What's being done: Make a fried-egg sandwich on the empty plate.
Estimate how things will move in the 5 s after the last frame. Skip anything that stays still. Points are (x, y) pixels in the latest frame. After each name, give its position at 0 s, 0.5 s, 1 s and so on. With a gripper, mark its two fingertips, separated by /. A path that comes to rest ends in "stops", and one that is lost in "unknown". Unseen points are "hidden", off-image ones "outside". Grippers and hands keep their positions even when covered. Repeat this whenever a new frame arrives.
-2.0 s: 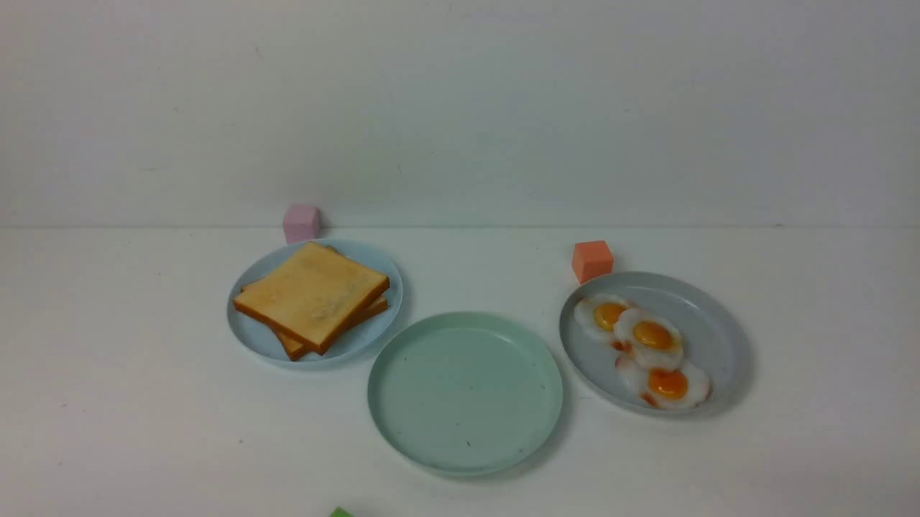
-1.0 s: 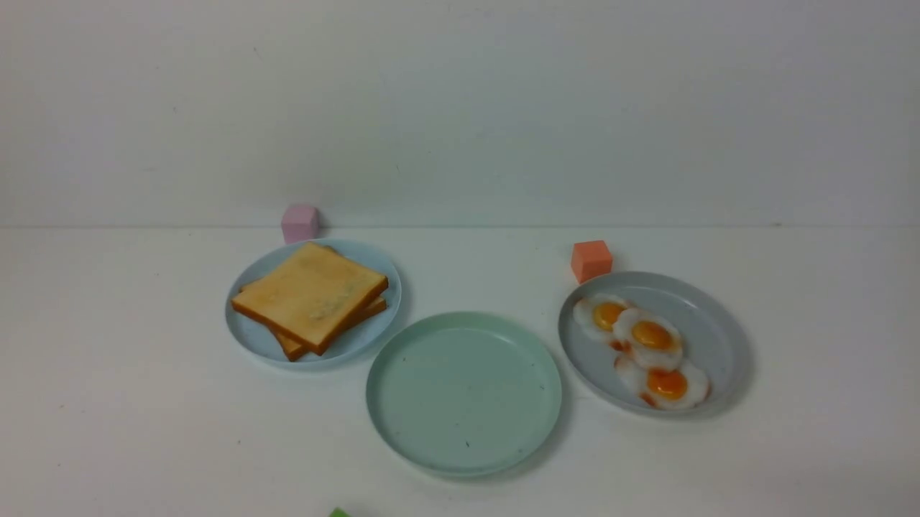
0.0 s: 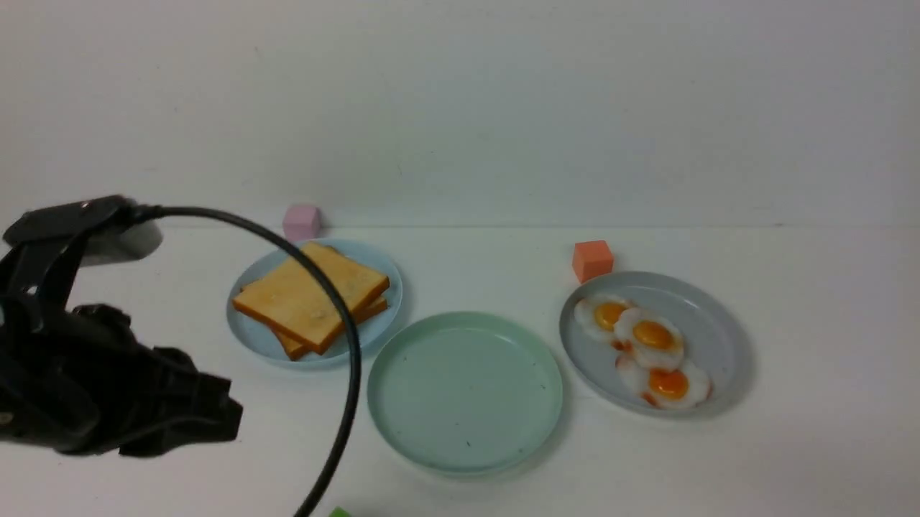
toast slice: (312, 296) (312, 296) (312, 296) (311, 296) (307, 297) (358, 269) (440, 348) (458, 391) stops
robot's left gripper: (210, 425)/(230, 426) (357, 339)/(357, 339) (342, 299)/(354, 303) (325, 299)/(357, 317) (338, 306)/(350, 312) (359, 233)/(361, 235) (494, 361)/(496, 363) (480, 379)/(497, 401) (476, 237)/(488, 245) (200, 393)/(200, 393) (78, 442)/(78, 442)
robot's right gripper: outside outside outside outside outside outside outside outside (907, 414)/(912, 410) (679, 353)/(692, 346) (621, 338)/(674, 320)

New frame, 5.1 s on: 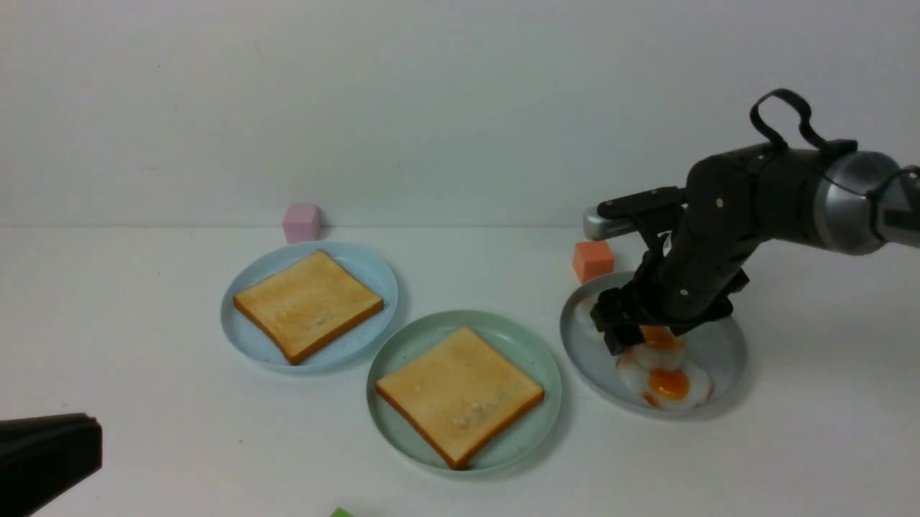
fried egg: (651, 339) (654, 336) (674, 330) (644, 333) (524, 353) (494, 358) (487, 366) (469, 389) stops
fried egg: (663, 381) (668, 377) (681, 380) (690, 383) stops
robot's left gripper: (88, 439)/(88, 439) (100, 442)/(100, 442) (103, 446)/(103, 446) (103, 448)/(103, 448) (106, 434)/(106, 434) (108, 422)/(108, 422) (108, 422)/(108, 422) (107, 435)/(107, 435) (298, 485)/(298, 485) (278, 318)/(278, 318) (317, 302)/(325, 307)
robot's right gripper: (613, 345)/(669, 326) (616, 351)/(658, 334) (668, 317)/(678, 312) (670, 283)/(679, 279) (495, 339)/(504, 333) (480, 342)/(488, 336) (468, 358)/(487, 341) (422, 341)/(482, 309) (676, 309)/(676, 309) (905, 412)/(907, 411) outside

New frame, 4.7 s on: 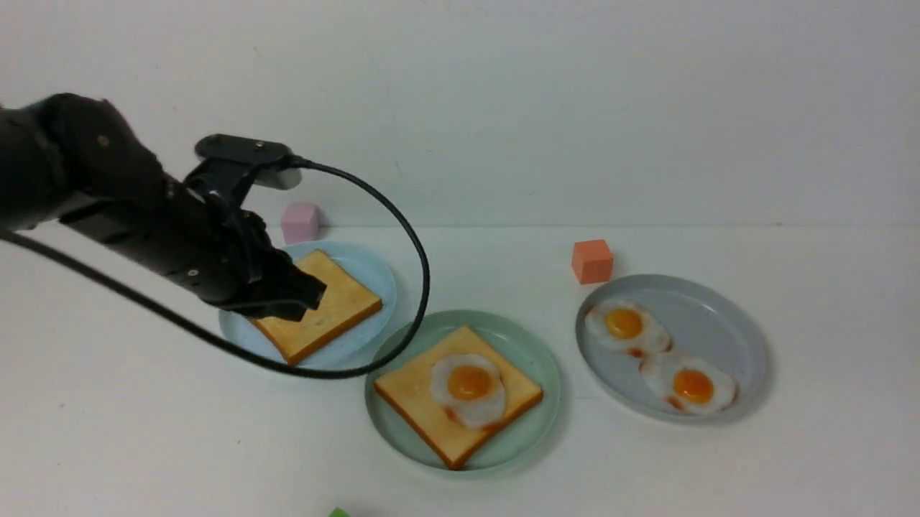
toast slice: (308, 306) (308, 306) (305, 304) (355, 320) (437, 352) (448, 372) (454, 384) stops
robot's left gripper: (301, 309)/(301, 309) (310, 311)/(334, 327) (320, 330)/(330, 337) (333, 269)/(333, 269) (466, 376)/(466, 376) (467, 393)/(467, 393) (475, 415)/(475, 415) (474, 404)/(488, 421) (504, 287)/(514, 294) (246, 449)/(246, 449) outside

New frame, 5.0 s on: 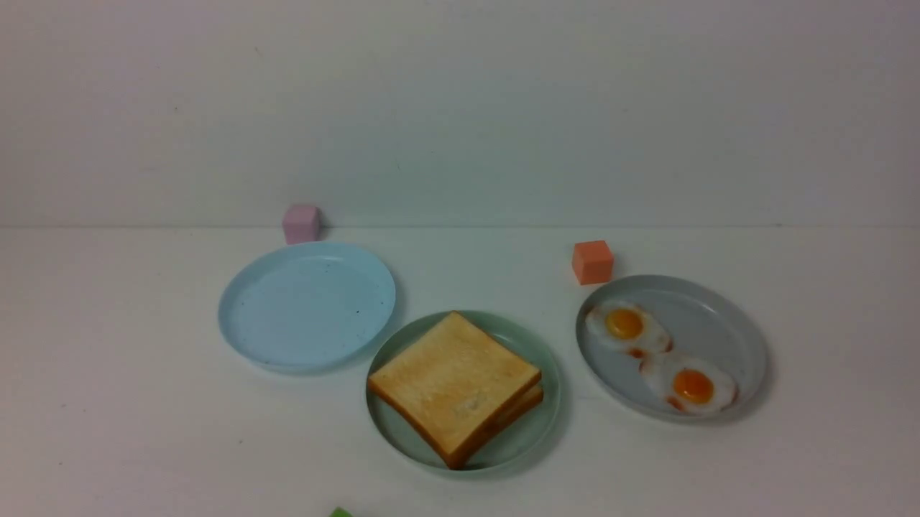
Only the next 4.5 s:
robot's left gripper: outside outside outside outside outside (25, 472)/(25, 472) outside stops

